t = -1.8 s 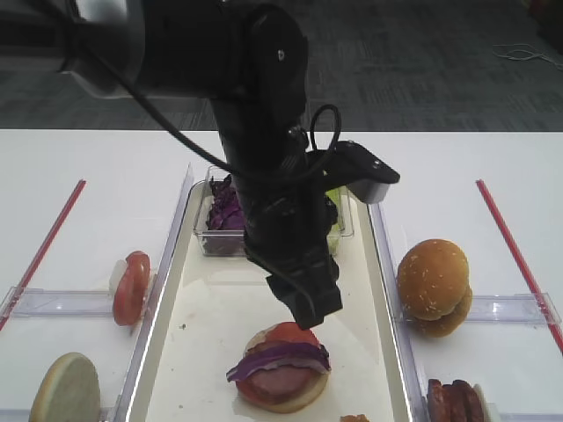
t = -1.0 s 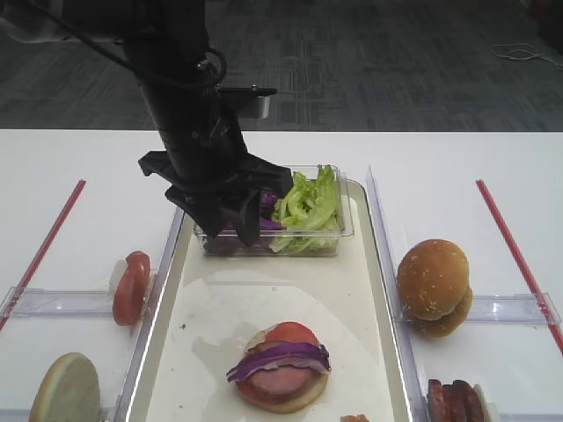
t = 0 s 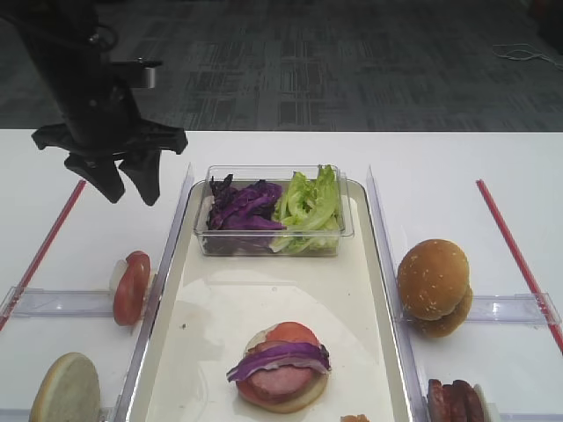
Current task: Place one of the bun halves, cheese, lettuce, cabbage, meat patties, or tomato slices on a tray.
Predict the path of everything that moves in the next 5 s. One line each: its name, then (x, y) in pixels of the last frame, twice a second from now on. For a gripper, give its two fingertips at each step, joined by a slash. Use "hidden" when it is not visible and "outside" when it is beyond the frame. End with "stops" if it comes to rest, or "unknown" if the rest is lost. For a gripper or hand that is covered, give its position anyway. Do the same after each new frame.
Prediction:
black robot gripper: (114, 202)/(150, 205) (45, 193)/(82, 190) (15, 189)/(53, 187) (2, 200)/(25, 197) (0, 218)/(0, 214) outside outside outside outside outside outside

